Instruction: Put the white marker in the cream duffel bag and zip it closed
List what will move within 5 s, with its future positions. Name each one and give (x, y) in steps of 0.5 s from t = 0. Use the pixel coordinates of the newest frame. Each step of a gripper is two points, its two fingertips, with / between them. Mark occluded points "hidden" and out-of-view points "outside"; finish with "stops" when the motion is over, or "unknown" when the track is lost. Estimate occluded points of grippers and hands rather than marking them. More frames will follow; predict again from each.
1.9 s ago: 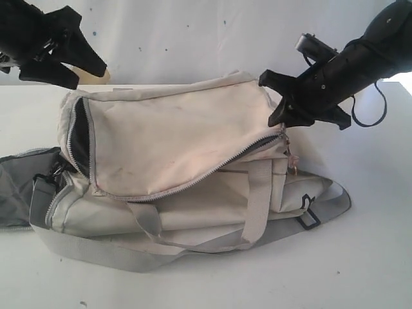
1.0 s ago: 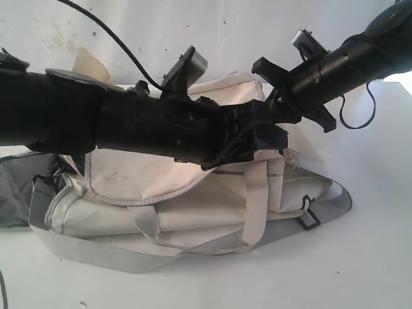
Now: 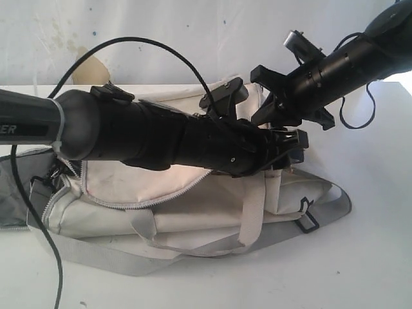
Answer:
robot's left gripper: (269, 159)/(303, 150) (294, 158)/(328, 148) (280, 161)/(314, 149) (271, 153)/(295, 147) (277, 154)/(289, 152) (289, 170)/(289, 170) (254, 183)/(254, 183) (201, 201)/(201, 201) (129, 192)/(130, 192) (48, 162)/(48, 162) (60, 154)/(61, 154)
robot's right gripper: (253, 125)/(256, 126) (253, 125)/(255, 127) (253, 126)/(255, 127) (246, 127)/(249, 128) (246, 129)/(248, 130) (250, 136)/(252, 136) (253, 138)/(256, 139) (254, 138)/(257, 139) (260, 137)/(263, 138) (275, 130)/(277, 131) (278, 129)/(280, 130)

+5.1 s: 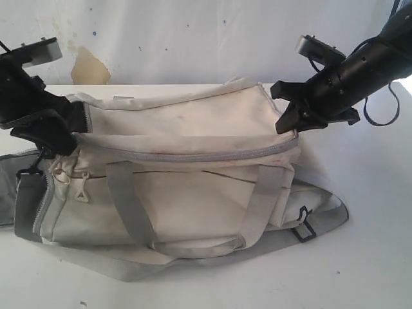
robot's left gripper: (70, 149)/(70, 149) (73, 128)/(73, 128) (72, 135)/(72, 135) (73, 156)/(73, 156) (73, 156)/(73, 156) (73, 156)/(73, 156) (73, 156)/(73, 156) (56, 180)/(81, 179) (84, 167)/(100, 169) (79, 181)/(89, 183) (41, 151)/(53, 145)
robot's right gripper: (280, 129)/(283, 130) (272, 120)/(296, 124) (221, 111)/(245, 104) (162, 134)/(179, 119) (118, 146)/(139, 117) (105, 170)/(121, 145) (112, 160)/(113, 158) (112, 158)/(113, 155) (112, 156)/(114, 154) (113, 158)/(114, 155) (127, 169)/(128, 167)

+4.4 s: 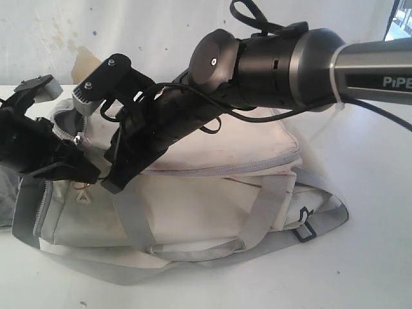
cream duffel bag: (174, 177) (175, 179) (176, 181) (177, 185) (178, 187) stops
robot's left gripper: (85, 175)/(95, 177) (41, 156)/(53, 151) (50, 123)/(61, 115) (39, 99)/(40, 98) (57, 142)/(60, 141) (68, 164)/(81, 164) (75, 153)/(89, 154) (95, 169)/(106, 170) (105, 169)/(106, 169) (77, 165)/(78, 164) (69, 139)/(71, 139)
robot's right gripper: (113, 158)/(114, 155) (127, 169)/(128, 167) (127, 170)/(128, 168) (141, 173)/(143, 170) (139, 164)/(141, 162) (139, 163)/(140, 161) (138, 161)/(140, 159) (138, 161)/(140, 159) (139, 163)/(141, 161) (141, 161)/(142, 159) (145, 170)/(146, 168)

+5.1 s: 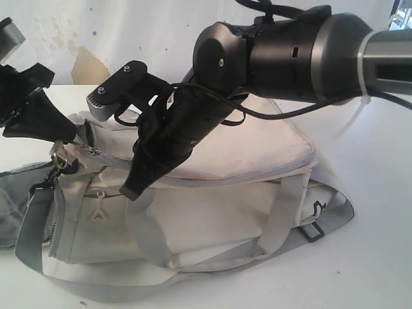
robot's left gripper: (68, 136)/(69, 135) (84, 104)/(84, 104) (69, 129)/(70, 129) (76, 158)/(89, 162) (95, 160)/(106, 165) (103, 174)/(110, 179) (110, 176)/(115, 178) (117, 170)/(117, 170) (98, 169)/(98, 169) (98, 131)/(99, 130) (87, 143)/(88, 143)
robot's right gripper: (145, 171)/(146, 169) (142, 163)/(144, 161) (143, 164)/(144, 163) (143, 165)/(145, 163) (144, 166)/(145, 164) (147, 172)/(149, 171) (147, 166)/(149, 164) (148, 167)/(149, 165) (153, 168)/(155, 166) (155, 177)/(156, 175) (151, 187)/(165, 169)

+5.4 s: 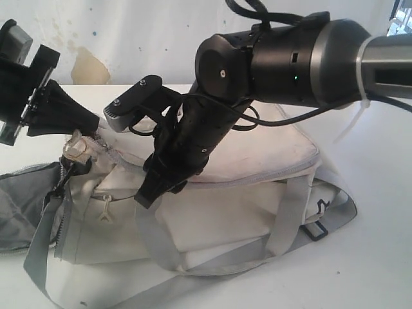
cream duffel bag: (180, 192) (180, 193) (180, 195) (181, 196) (181, 196) (181, 196) (181, 196) (182, 198) (182, 203) stops
robot's left gripper: (93, 127)/(94, 126) (80, 114)/(80, 113) (75, 139)/(89, 137) (79, 161)/(96, 166) (91, 167)/(108, 175) (100, 166)/(116, 171) (109, 168)/(116, 170) (117, 175)/(118, 175) (115, 160)/(116, 160) (101, 127)/(101, 126) (99, 123)/(100, 122)
robot's right gripper: (154, 191)/(170, 172) (171, 190)/(172, 189) (172, 188)/(173, 186) (171, 186)/(173, 185) (170, 184)/(172, 183) stops

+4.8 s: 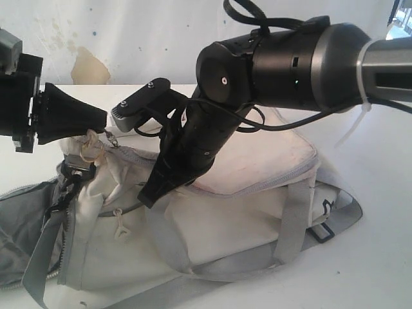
cream duffel bag: (180, 205) (180, 204) (179, 203) (181, 206) (181, 207) (181, 207) (181, 207) (181, 207) (181, 200) (173, 179) (170, 169)
robot's left gripper: (103, 122)/(103, 121) (100, 120)/(100, 118) (80, 114)/(80, 112) (76, 109)/(76, 109) (77, 136)/(78, 132) (60, 119)/(74, 95) (34, 116)/(61, 102) (70, 127)/(95, 130) (104, 143)/(105, 144) (91, 85)/(93, 83) (83, 73)/(84, 71)
robot's right gripper: (170, 183)/(172, 182) (171, 183)/(172, 181) (169, 178)/(171, 177) (175, 187)/(176, 186) (176, 191)/(177, 189) (164, 199)/(177, 186) (165, 204)/(181, 188) (162, 200)/(178, 184) (161, 199)/(178, 184) (166, 190)/(168, 189) (179, 174)/(180, 173)

